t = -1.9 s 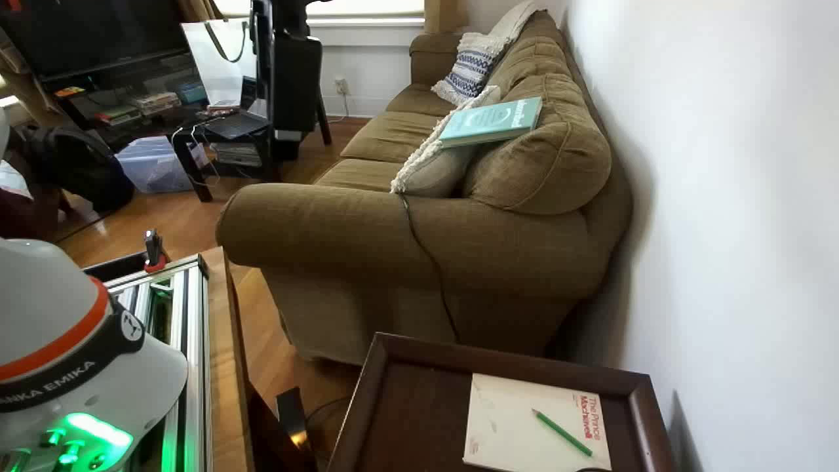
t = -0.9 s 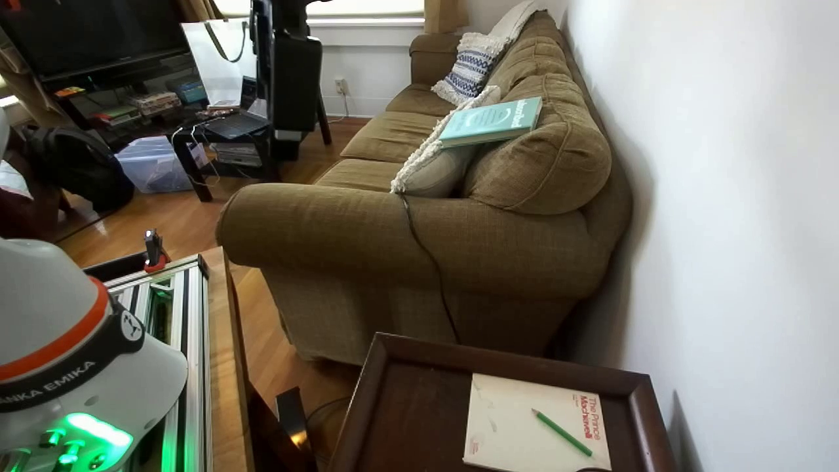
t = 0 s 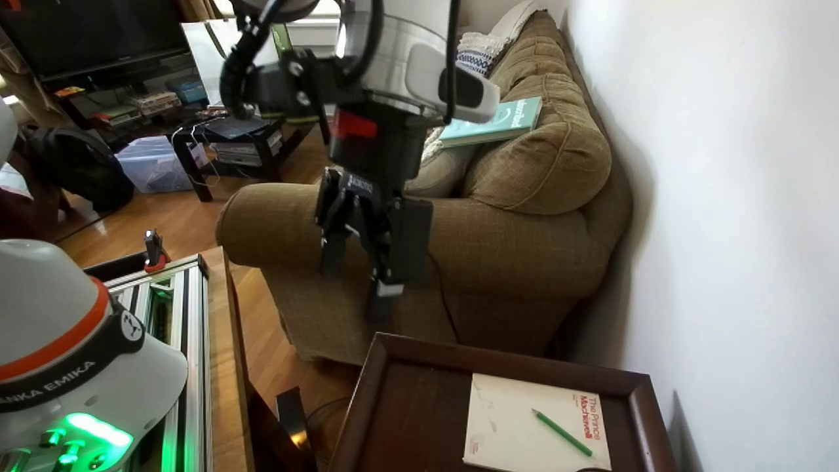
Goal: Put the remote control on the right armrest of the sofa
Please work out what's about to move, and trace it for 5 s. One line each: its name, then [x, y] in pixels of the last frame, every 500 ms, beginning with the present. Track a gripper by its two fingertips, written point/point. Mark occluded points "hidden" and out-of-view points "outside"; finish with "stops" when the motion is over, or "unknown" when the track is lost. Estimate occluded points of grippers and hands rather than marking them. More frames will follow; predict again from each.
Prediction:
gripper: [378, 319]/[333, 279] [400, 444]/[337, 394] [400, 469]/[336, 415] [403, 471]/[340, 418] outside outside outside outside outside outside outside

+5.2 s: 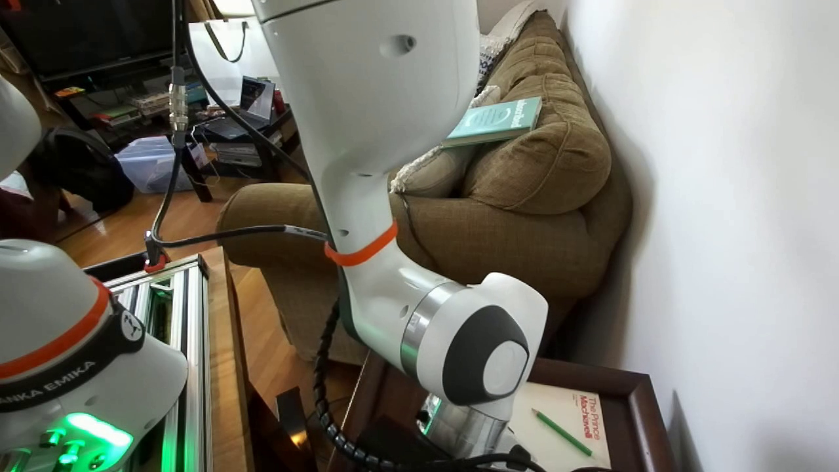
black remote control: hidden hidden hidden hidden hidden [323, 389] [283, 254] [305, 211] [315, 200] [317, 199] [310, 177]
gripper: outside outside outside outside outside [373, 364]/[346, 348] [335, 244]/[319, 233] [345, 205]/[339, 193] [350, 205]/[344, 192] [351, 205]/[345, 192] [342, 187]/[338, 173]

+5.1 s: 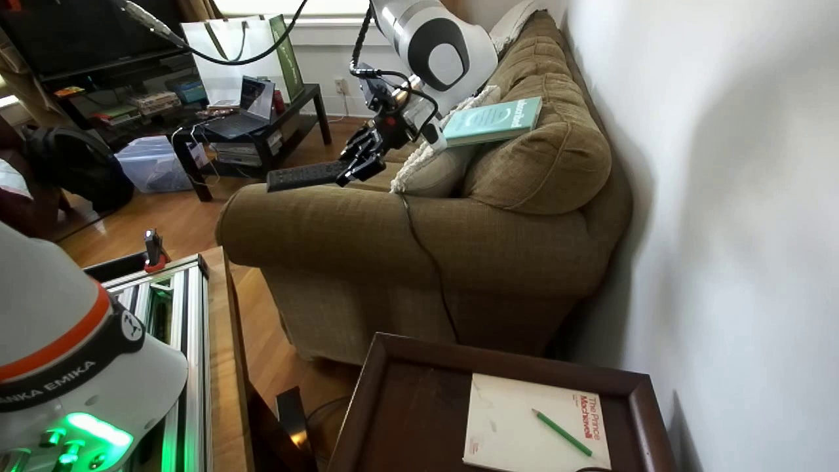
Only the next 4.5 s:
black remote control: [309, 174] [313, 167] [339, 184] [340, 190] stops
gripper: [339, 184]/[337, 170] [336, 178]/[338, 165] [358, 194]/[362, 183] [354, 198]/[360, 189] [353, 201]/[359, 193] [355, 202]/[366, 188] [369, 190]/[379, 173] [384, 172]/[388, 153] [383, 172]/[382, 152] [380, 175]/[379, 154]

